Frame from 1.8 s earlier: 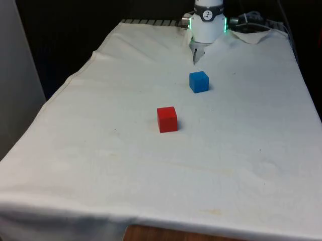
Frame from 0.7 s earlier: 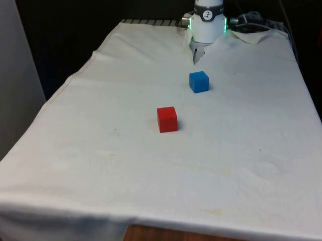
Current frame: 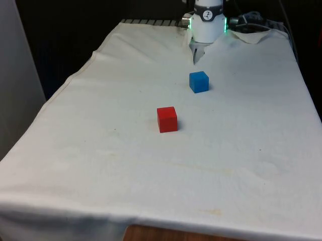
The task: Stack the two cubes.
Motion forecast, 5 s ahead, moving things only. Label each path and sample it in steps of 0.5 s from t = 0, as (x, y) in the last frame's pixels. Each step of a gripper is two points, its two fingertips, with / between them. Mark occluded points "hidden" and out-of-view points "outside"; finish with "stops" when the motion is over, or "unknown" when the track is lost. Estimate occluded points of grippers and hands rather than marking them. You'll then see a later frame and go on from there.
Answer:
blue cube: (199, 82) (199, 82) (199, 82) (199, 82) (199, 82) (199, 82) (199, 82) (199, 82) (198, 82) (198, 76) (198, 66)
black gripper: (188, 8)/(224, 8) (187, 23)/(222, 23) (187, 38)/(220, 38) (187, 50)/(218, 49) (186, 61)/(216, 60) (186, 70)/(215, 68) (184, 77)/(212, 75) (185, 82)/(210, 80) (189, 84)/(206, 82) (189, 78)/(207, 76) (189, 69)/(208, 67)

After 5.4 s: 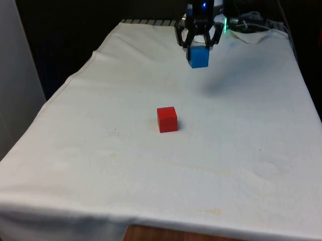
blue cube: (199, 57) (198, 49) (197, 43) (195, 44) (191, 49) (186, 54) (179, 63) (173, 75) (171, 84) (170, 93) (167, 100)
black gripper: (189, 60)/(208, 58) (187, 52)/(208, 51) (186, 46)/(207, 45) (183, 47)/(206, 46) (179, 52)/(203, 52) (174, 58)/(198, 58) (167, 66)/(190, 67) (162, 78)/(185, 78) (160, 87)/(183, 88) (159, 96)/(181, 96) (156, 103)/(178, 102)

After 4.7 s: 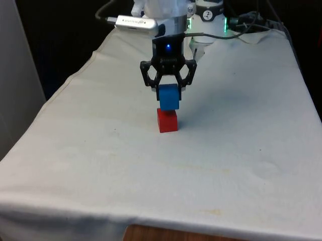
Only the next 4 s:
blue cube: (169, 97) (166, 102) stops
black gripper: (158, 100)/(180, 99) (155, 105)/(177, 104) (155, 107)/(177, 106) (152, 106)/(181, 105) (148, 105)/(184, 103) (148, 97)/(184, 95) (148, 81)/(185, 79) (148, 65)/(186, 62) (148, 46)/(187, 42)

